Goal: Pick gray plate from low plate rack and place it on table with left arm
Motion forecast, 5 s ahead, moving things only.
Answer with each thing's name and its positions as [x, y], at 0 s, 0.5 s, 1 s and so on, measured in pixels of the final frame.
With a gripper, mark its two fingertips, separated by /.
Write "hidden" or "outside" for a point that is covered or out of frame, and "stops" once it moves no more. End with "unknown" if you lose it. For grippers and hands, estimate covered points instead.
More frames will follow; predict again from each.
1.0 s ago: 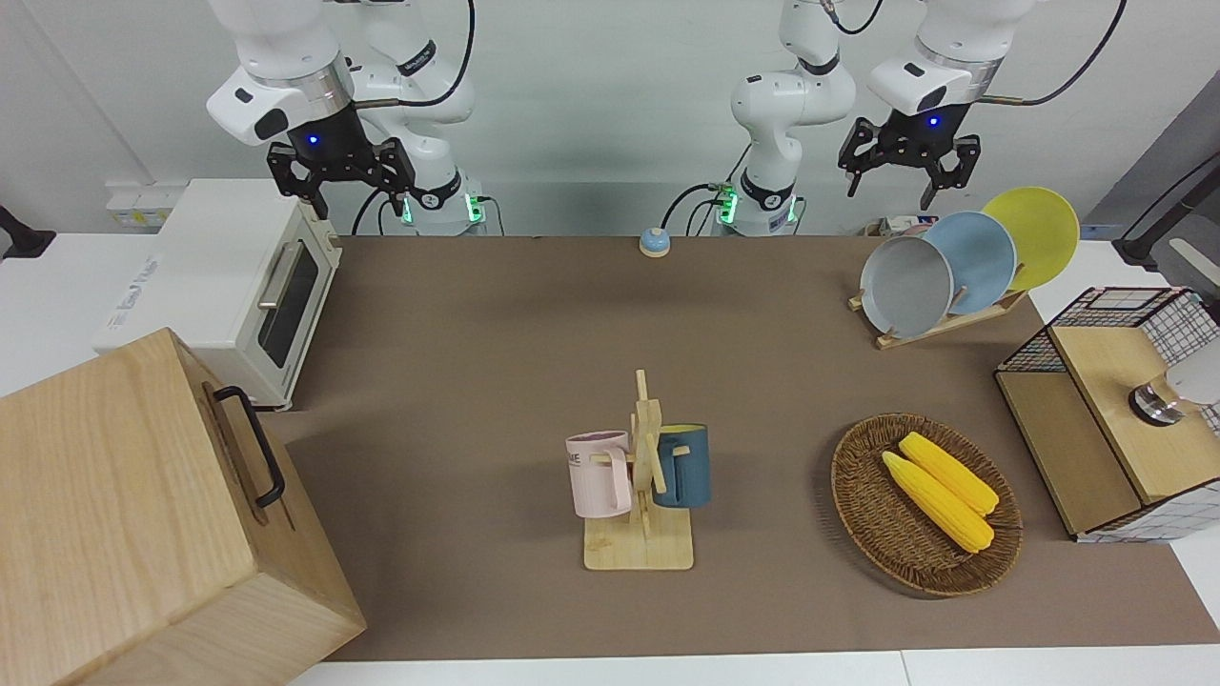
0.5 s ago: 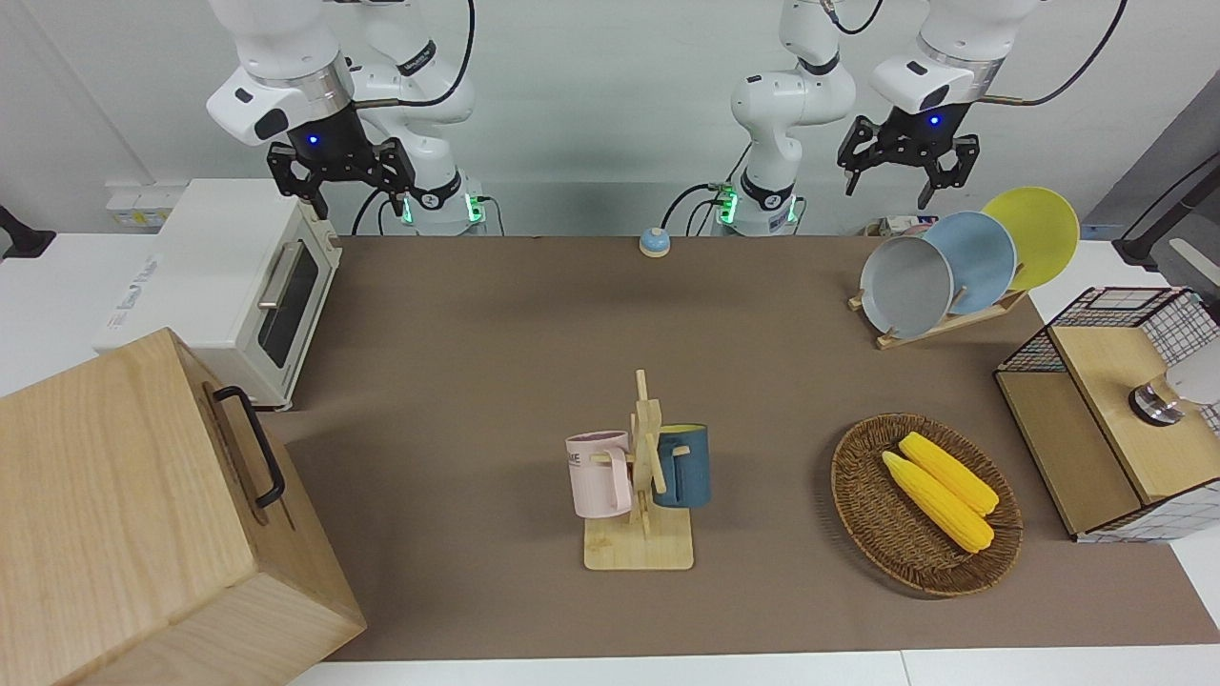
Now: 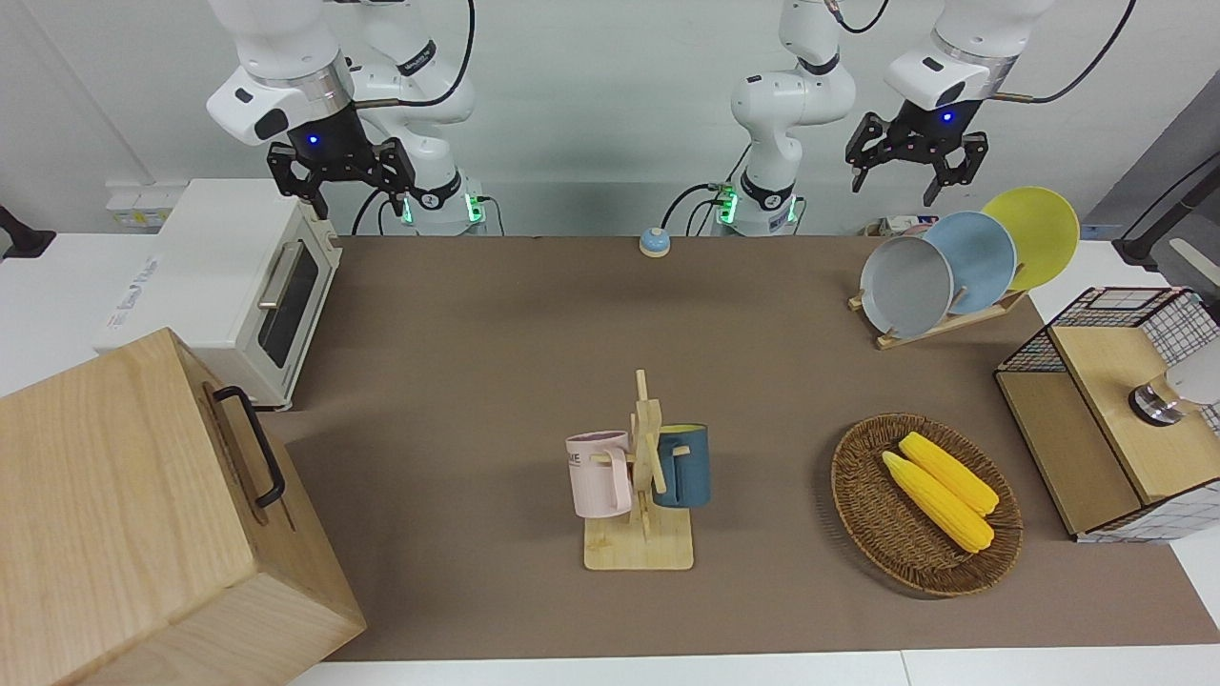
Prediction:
gray plate: [907, 286] [907, 286] [907, 286] [907, 286] [907, 286] [907, 286] [907, 286] [904, 286] [905, 282] [921, 241] [889, 209]
robot's left gripper: [859, 189]/[925, 201] [896, 190]/[962, 199] [940, 211]/[1003, 220] [927, 258]/[984, 264] [920, 264]/[975, 269] [913, 275]/[966, 278] [906, 278]/[957, 282] [922, 283]/[934, 284] [925, 280]/[933, 280] [943, 240]/[951, 240] [921, 201]/[929, 201]

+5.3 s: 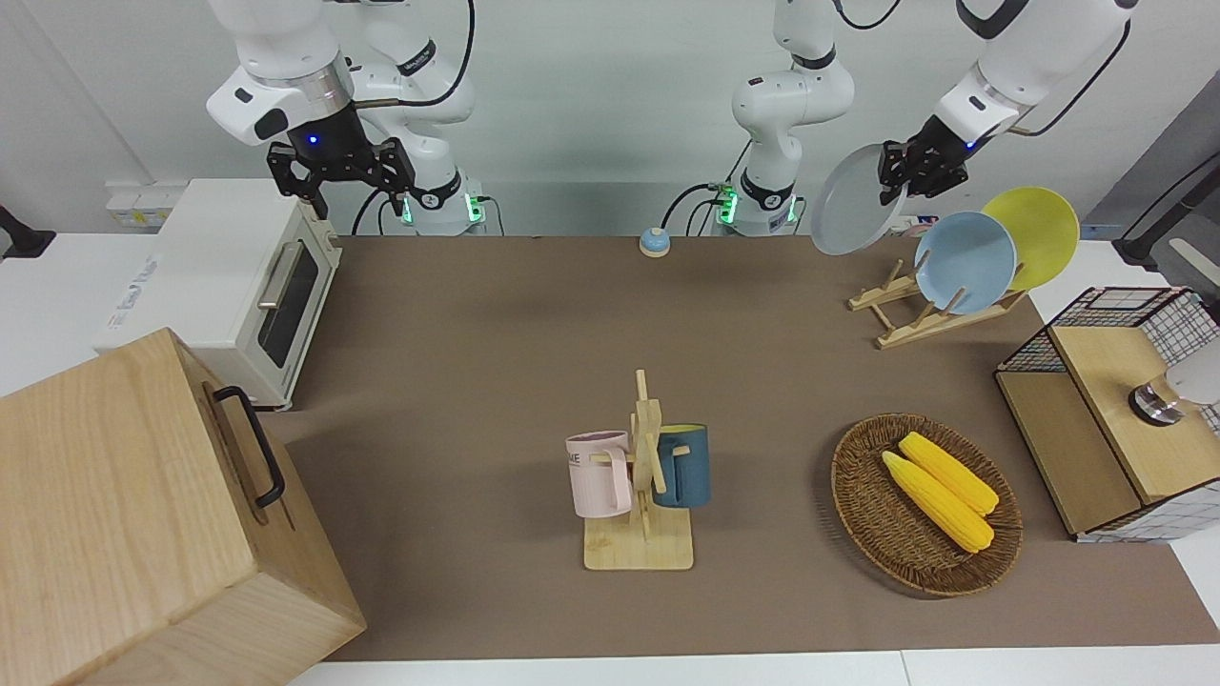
gray plate: [858, 198] [822, 228] [802, 256] [791, 269] [783, 276] [775, 285] [769, 293] stops
robot's left gripper: [888, 199]/[895, 201] [845, 235]/[850, 237] [823, 266]/[828, 269] [804, 283]/[809, 285] [800, 286]/[804, 289] [795, 284]/[809, 292] [797, 277]/[831, 297] [836, 263]/[877, 286] [884, 235]/[937, 249] [879, 191]/[942, 202] [865, 197]/[929, 207]

